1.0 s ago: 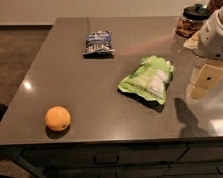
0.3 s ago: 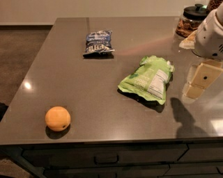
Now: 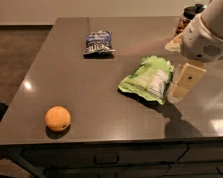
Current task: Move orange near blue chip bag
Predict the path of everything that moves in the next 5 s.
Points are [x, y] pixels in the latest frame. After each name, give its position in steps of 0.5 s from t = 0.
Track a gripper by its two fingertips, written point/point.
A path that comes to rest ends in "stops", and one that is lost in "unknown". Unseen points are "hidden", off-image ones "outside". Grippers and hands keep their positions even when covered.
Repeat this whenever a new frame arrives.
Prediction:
orange: [58, 119] [58, 119] [58, 119] [58, 119] [58, 119] [58, 119] [58, 119] [58, 119] [58, 119] [64, 106] [70, 94]
robot gripper: [172, 100]/[166, 47] [144, 104]/[139, 53] [124, 113]/[119, 61] [107, 126]/[101, 72] [90, 138]/[83, 82] [76, 144]/[70, 89] [67, 146]/[62, 91] [59, 145]/[55, 94] [53, 143]/[50, 98] [58, 125]/[57, 90] [63, 107]/[64, 82]

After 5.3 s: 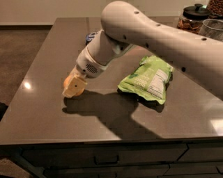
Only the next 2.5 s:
orange: [74, 86] [84, 75] [94, 64] [99, 58] stops
robot gripper: [66, 95]/[69, 77] [75, 81]/[79, 68] [85, 67]/[89, 58] [90, 61]/[95, 53] stops

